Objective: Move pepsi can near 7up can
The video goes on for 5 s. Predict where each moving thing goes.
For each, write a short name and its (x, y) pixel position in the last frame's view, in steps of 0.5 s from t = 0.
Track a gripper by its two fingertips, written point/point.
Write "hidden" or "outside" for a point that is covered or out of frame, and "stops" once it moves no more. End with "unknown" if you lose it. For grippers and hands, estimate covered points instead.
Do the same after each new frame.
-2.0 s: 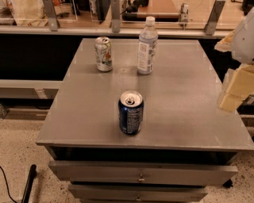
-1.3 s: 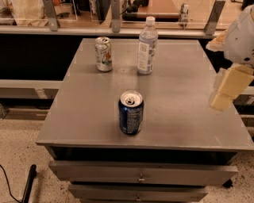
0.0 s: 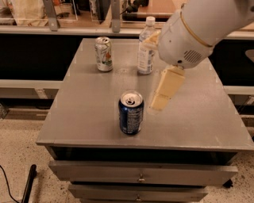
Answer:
blue pepsi can: (131, 113) (131, 113) (131, 113) (131, 113) (131, 113) (131, 113) (131, 113) (129, 112) (123, 102) (111, 81) (105, 72)
robot gripper with yellow fingers: (152, 112)/(142, 44) (156, 121)/(150, 60) (157, 128)/(156, 69) (149, 130)/(154, 72) (138, 134)/(142, 76) (129, 136)/(131, 80) (124, 134)/(126, 84) (119, 122)/(121, 90) (111, 108)/(113, 84) (98, 87)/(102, 61) (92, 78)/(98, 52)

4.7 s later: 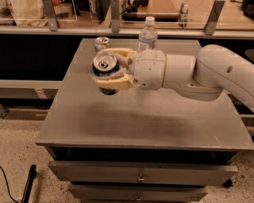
blue pepsi can: (107, 74) (105, 71) (103, 68) (108, 69) (112, 70) (117, 71) (120, 72) (122, 71) (121, 69) (121, 68) (121, 65)
robot gripper with yellow fingers: (94, 80)/(98, 54) (91, 77)/(97, 51) (88, 74)/(97, 48) (93, 72)/(104, 50) (97, 71)/(112, 52) (101, 69)/(118, 54) (105, 68)/(122, 54) (108, 66)/(125, 53) (107, 64)/(124, 52) (107, 62)/(124, 51) (108, 59)/(124, 48)

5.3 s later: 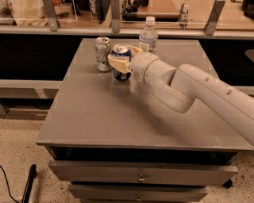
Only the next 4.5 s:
robot gripper with yellow fingers: (108, 57)/(125, 46) (107, 55)/(123, 45) (106, 54)/(121, 44) (99, 60)/(128, 43) (96, 66)/(135, 43) (97, 69)/(139, 42) (99, 71)/(142, 40) (107, 77)/(151, 41) (122, 80)/(170, 40) (132, 82)/(182, 39)

